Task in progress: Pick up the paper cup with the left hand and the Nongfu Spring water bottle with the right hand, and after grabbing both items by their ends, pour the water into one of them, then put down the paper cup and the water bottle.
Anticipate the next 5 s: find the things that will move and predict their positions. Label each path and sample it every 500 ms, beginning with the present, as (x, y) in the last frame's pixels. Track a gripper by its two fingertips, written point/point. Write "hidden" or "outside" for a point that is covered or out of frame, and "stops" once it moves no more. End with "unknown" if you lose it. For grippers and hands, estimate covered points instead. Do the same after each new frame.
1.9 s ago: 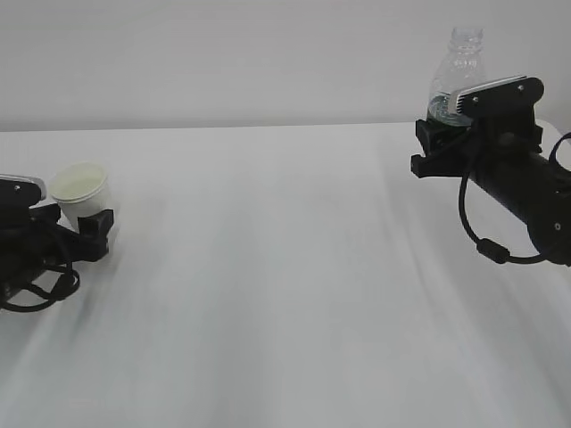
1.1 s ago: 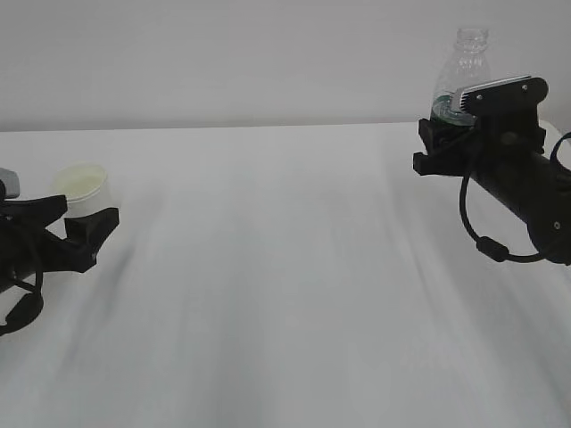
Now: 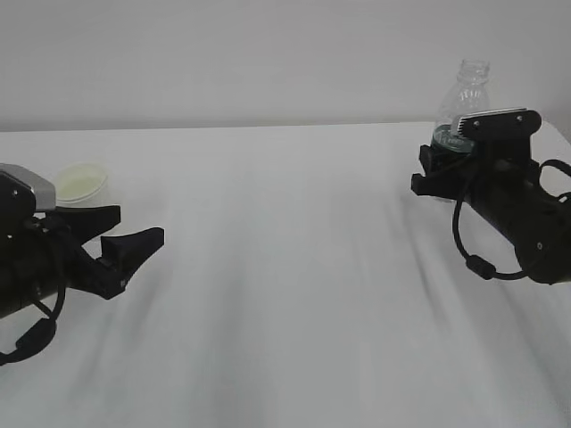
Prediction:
clear water bottle with green label: (459, 133) (456, 144) (455, 146) (451, 160) (449, 168) (449, 173) stops
robot's left gripper: (120, 218)/(156, 234) (129, 219)/(163, 236) (134, 220)/(168, 238) (134, 220)/(168, 238) (134, 220)/(168, 238) (134, 221)/(168, 238) (134, 221)/(168, 238) (134, 221)/(168, 238) (134, 221)/(168, 238) (124, 216)/(160, 230) (78, 198)/(121, 206)
robot's right gripper: (426, 157)/(459, 151) (424, 165)/(457, 159) (423, 166)/(456, 161) (421, 178)/(453, 172) (420, 178)/(454, 172) (416, 179)/(458, 172) (417, 184)/(459, 177) (421, 199)/(464, 192) (433, 189)/(479, 181) (443, 196)/(491, 188) (448, 197)/(496, 189)

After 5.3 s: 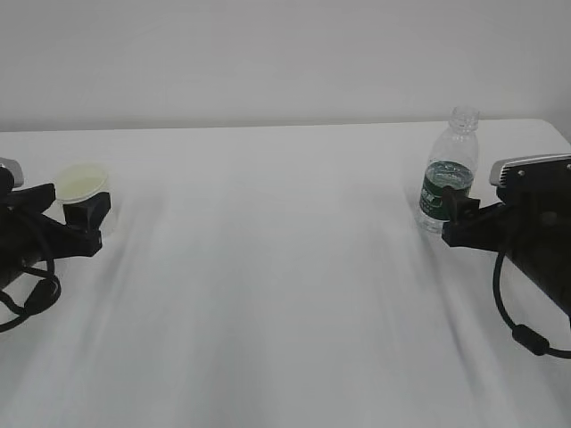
robot's left gripper: (52, 195)/(98, 200) (37, 183)/(85, 187) (17, 166)/(67, 169) outside/(45, 161) outside/(14, 138) outside outside outside outside outside outside
robot's right gripper: (448, 197)/(496, 189) (458, 168)/(509, 160) (462, 170)/(513, 163) (469, 169)/(521, 161) (480, 162)/(535, 155) (492, 163)/(548, 155) (504, 167)/(562, 158) (521, 172)/outside (549, 182)/outside outside outside

